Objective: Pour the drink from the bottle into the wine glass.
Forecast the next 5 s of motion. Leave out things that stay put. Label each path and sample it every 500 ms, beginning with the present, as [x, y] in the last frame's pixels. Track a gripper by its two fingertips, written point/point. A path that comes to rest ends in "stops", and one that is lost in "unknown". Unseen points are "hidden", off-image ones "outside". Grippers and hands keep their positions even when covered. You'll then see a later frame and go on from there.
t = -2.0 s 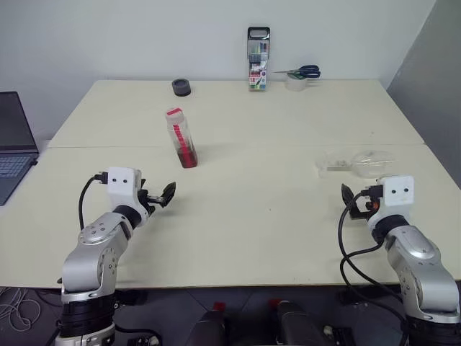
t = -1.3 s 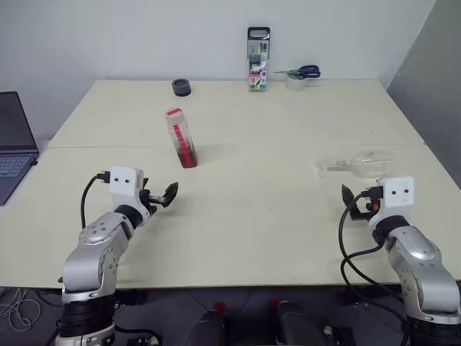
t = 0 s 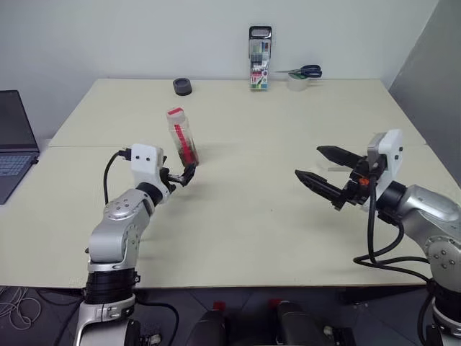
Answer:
clear plastic drink bottle: [182, 140] [184, 139] [186, 139] [187, 139] [187, 139] [189, 139] [190, 139] [192, 139] [197, 139] [210, 140] [224, 143]
white bottle cap with red stripe: [174, 115] [176, 114] [178, 114] [180, 113] [180, 113] [182, 113] [184, 113] [186, 112] [193, 111] [207, 112] [221, 115]
left gripper: [166, 156]/[195, 163] [168, 146]/[197, 151] [170, 137]/[199, 140] [173, 132]/[201, 134] [176, 127]/[205, 130] [177, 124]/[203, 126] [178, 123]/[201, 124] [181, 122]/[201, 123] [186, 121]/[207, 124] [200, 121]/[221, 126] [215, 124]/[236, 130]
right gripper: [295, 171]/[316, 148] [293, 171]/[315, 149] [294, 169]/[316, 148] [297, 171]/[321, 151] [299, 169]/[323, 150] [300, 169]/[323, 150] [300, 169]/[323, 150] [299, 166]/[323, 146] [298, 158]/[324, 140] [295, 146]/[322, 129] [291, 140]/[319, 123]

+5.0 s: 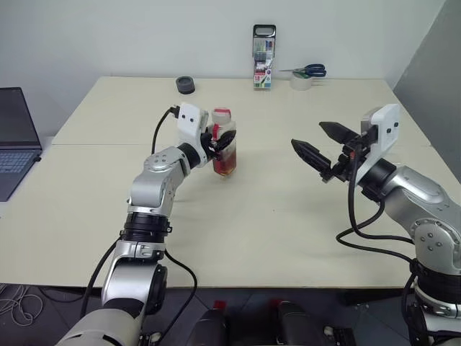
clear plastic drink bottle: [224, 143] [251, 150] [271, 157] [274, 155] [271, 157] [269, 158] [272, 160] [277, 161] [282, 162] stops
white bottle cap with red stripe: [221, 115] [253, 122] [276, 129] [279, 126] [276, 127] [272, 127] [274, 129] [280, 131] [285, 132] stops
left gripper: [215, 124]/[236, 130] [247, 130]/[265, 141] [273, 137]/[287, 151] [276, 136]/[290, 151] [274, 136]/[287, 153] [273, 137]/[285, 155] [276, 139]/[289, 157] [282, 141]/[294, 158] [286, 142]/[298, 159] stops
right gripper: [291, 140]/[319, 123] [280, 129]/[306, 113] [268, 129]/[293, 113] [257, 133]/[283, 117] [258, 134]/[277, 117] [259, 134]/[271, 117] [261, 136]/[275, 117] [263, 136]/[285, 115] [264, 139]/[292, 116] [271, 135]/[289, 120] [274, 135]/[290, 120]

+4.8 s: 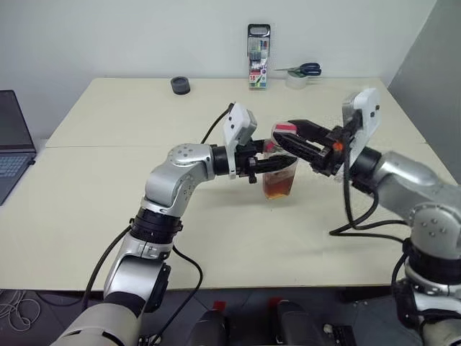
right gripper: [273, 133]/[287, 121] [276, 137]/[294, 118] [280, 140]/[301, 115] [275, 138]/[301, 117] [275, 135]/[295, 117] [279, 132]/[286, 116] [281, 149]/[290, 118] [275, 136]/[295, 106] [273, 128]/[299, 103] [283, 129]/[310, 105] [296, 127]/[324, 104]

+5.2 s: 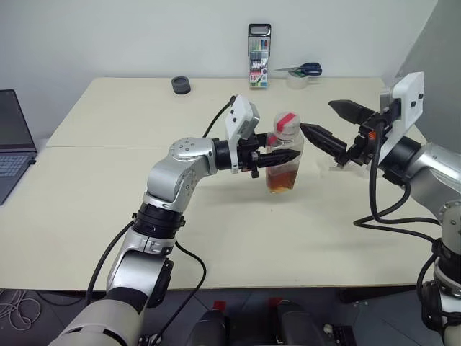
clear plastic drink bottle: [284, 155] [282, 153] [281, 152] [279, 150] [274, 151] [267, 146] [211, 123] [168, 128] [159, 140] [154, 145] [154, 145]
white bottle cap with red stripe: [287, 123] [292, 184] [297, 245] hidden hidden hidden hidden hidden hidden hidden hidden
left gripper: [287, 134]/[301, 152] [286, 132]/[300, 150] [284, 130]/[298, 147] [282, 128]/[296, 145] [276, 128]/[291, 145] [267, 124]/[282, 138] [200, 105]/[222, 109] [154, 113]/[177, 115] [145, 125]/[167, 127] [140, 130]/[162, 131] [137, 147]/[169, 152]
right gripper: [300, 124]/[328, 102] [297, 128]/[324, 106] [293, 131]/[320, 109] [291, 134]/[317, 112] [287, 135]/[313, 112] [284, 136]/[309, 112] [268, 140]/[289, 110] [263, 145]/[281, 113] [261, 145]/[280, 114] [261, 145]/[281, 114] [263, 146]/[284, 118]

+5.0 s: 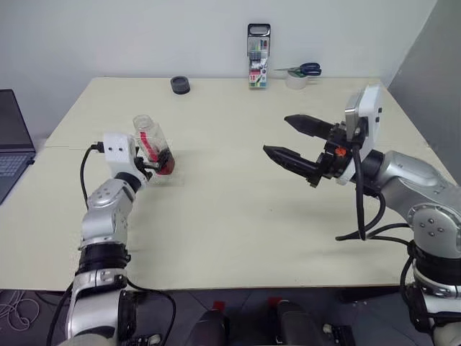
clear plastic drink bottle: [154, 145] [156, 145] [152, 146] [151, 147] [151, 147] [149, 147] [149, 147] [144, 149] [151, 147] [155, 146] [147, 149]
clear wine glass: [358, 164] [358, 164] [356, 164] [355, 164] [354, 164] [353, 163] [352, 162] [336, 130] [305, 142] [319, 159] [303, 151]
left gripper: [137, 147]/[169, 152] [148, 174]/[176, 182] [219, 173]/[236, 197] [224, 170]/[239, 196] [226, 168]/[240, 195] [226, 163]/[241, 189] [226, 163]/[241, 189] [223, 173]/[238, 199] [212, 179]/[230, 202] stops
right gripper: [263, 146]/[284, 118] [281, 164]/[305, 143] [336, 165]/[364, 169] [341, 155]/[360, 168] [340, 147]/[350, 166] [333, 147]/[342, 169] [340, 152]/[344, 163] [324, 138]/[330, 139] [297, 155]/[304, 154] [308, 172]/[315, 170] [294, 164]/[301, 163]

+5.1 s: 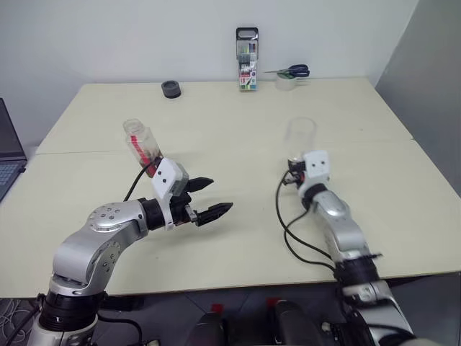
clear wine glass: [298, 149] [269, 138] [254, 136] [255, 136] [257, 137] stops
left gripper: [214, 181]/[233, 203] [185, 181]/[210, 199] [160, 179]/[190, 194] [162, 175]/[191, 189] [157, 170]/[187, 183] [138, 163]/[171, 171] [122, 156]/[156, 162] [122, 150]/[155, 155] [127, 145]/[159, 150] [133, 141]/[165, 145] [135, 140]/[168, 143]
right gripper: [290, 161]/[297, 160] [262, 151]/[269, 149] [247, 149]/[256, 145] [240, 154]/[259, 144] [255, 165]/[279, 150] [275, 178]/[293, 154] [269, 185]/[285, 155] [269, 180]/[288, 153] [270, 179]/[290, 153] stops

